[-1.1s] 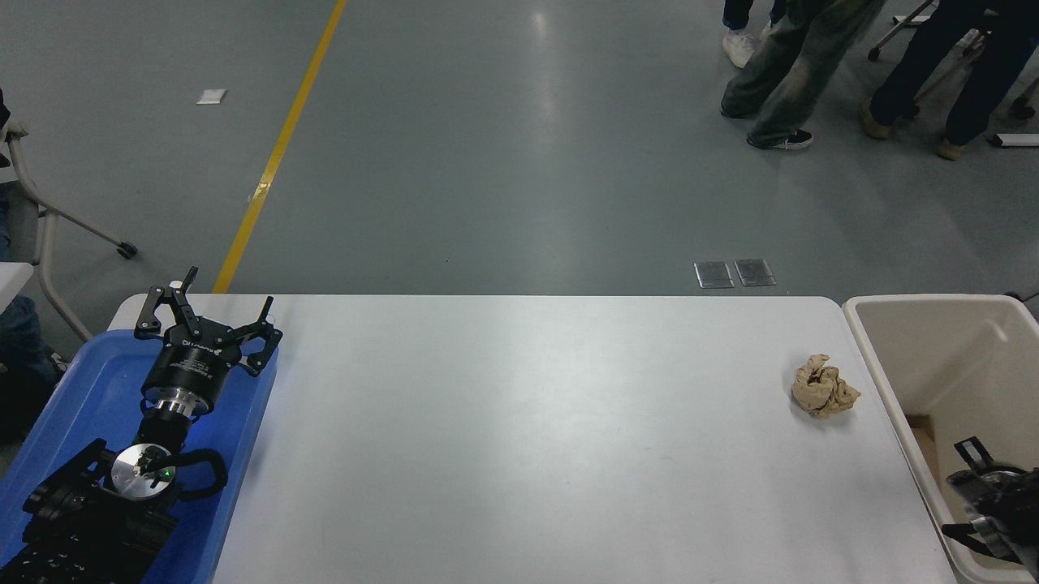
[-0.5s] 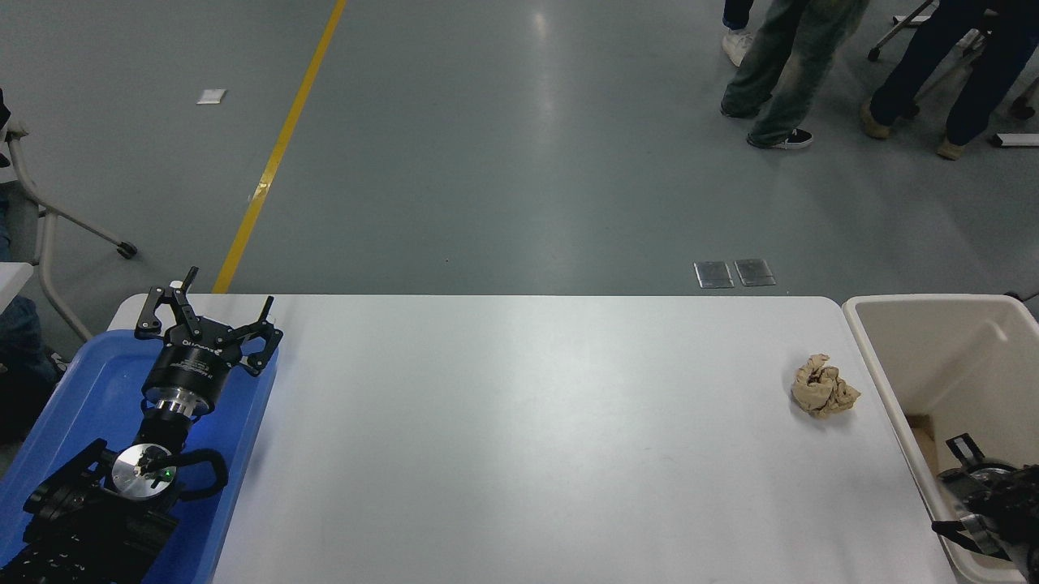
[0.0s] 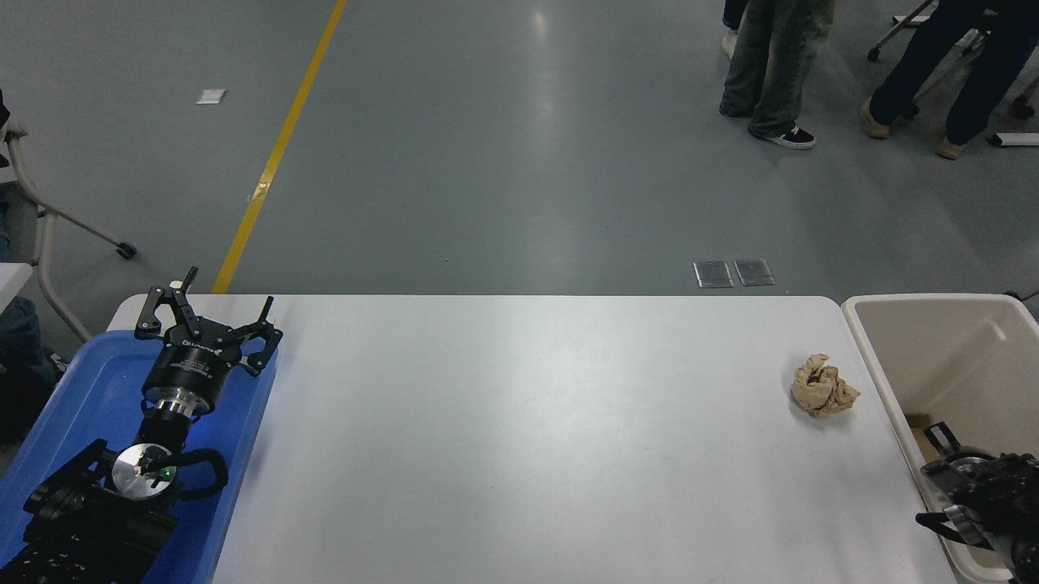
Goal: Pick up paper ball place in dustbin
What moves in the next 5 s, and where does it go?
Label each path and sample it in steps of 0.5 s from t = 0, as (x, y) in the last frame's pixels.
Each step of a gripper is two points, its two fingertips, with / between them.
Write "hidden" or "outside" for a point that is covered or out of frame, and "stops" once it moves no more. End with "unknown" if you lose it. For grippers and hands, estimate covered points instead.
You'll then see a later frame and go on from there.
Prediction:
robot's right gripper: (966, 461)/(966, 461) (936, 427)/(936, 427) (887, 369)/(953, 413) (842, 359)/(930, 390) (769, 292)/(864, 312) (763, 319)/(854, 340) (773, 331)/(843, 363) (780, 356)/(841, 388) (777, 360)/(835, 389) (815, 380)/(816, 380) (837, 373)/(837, 373)

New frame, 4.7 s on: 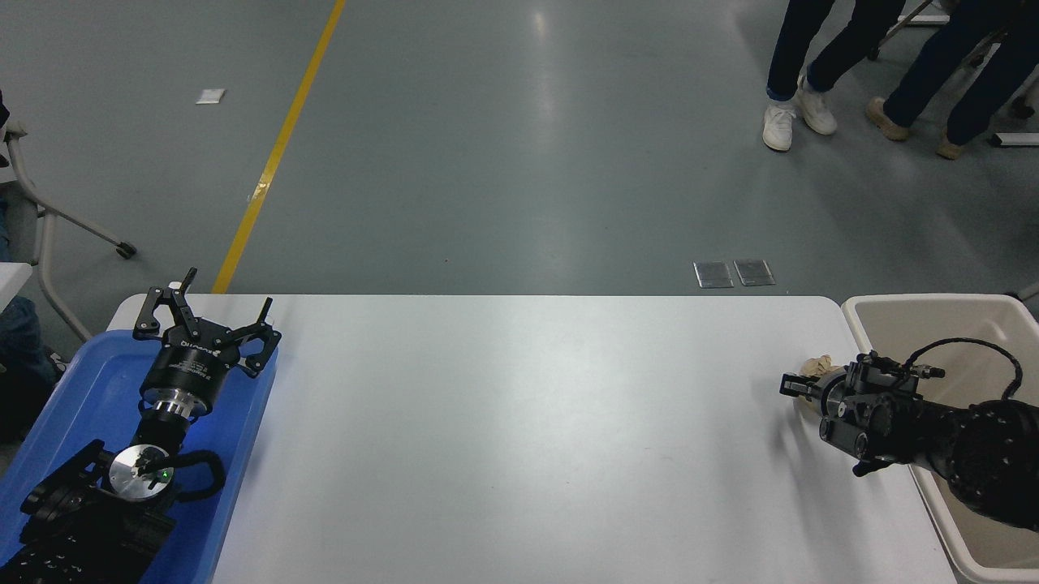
crumpled brown paper ball: (825, 388) (838, 373) (817, 384) (805, 334) (859, 302) (954, 320) (980, 353) (987, 393) hidden hidden hidden
robot's right gripper: (825, 382)/(825, 382) (841, 369)/(841, 369) (814, 380)/(814, 380) (803, 326)/(803, 326) (854, 291)/(854, 291) (952, 309)/(952, 309) (994, 348)/(994, 348) (971, 367)/(1025, 418) (953, 362)/(1000, 415) (908, 343)/(958, 392) (843, 329)/(915, 364)

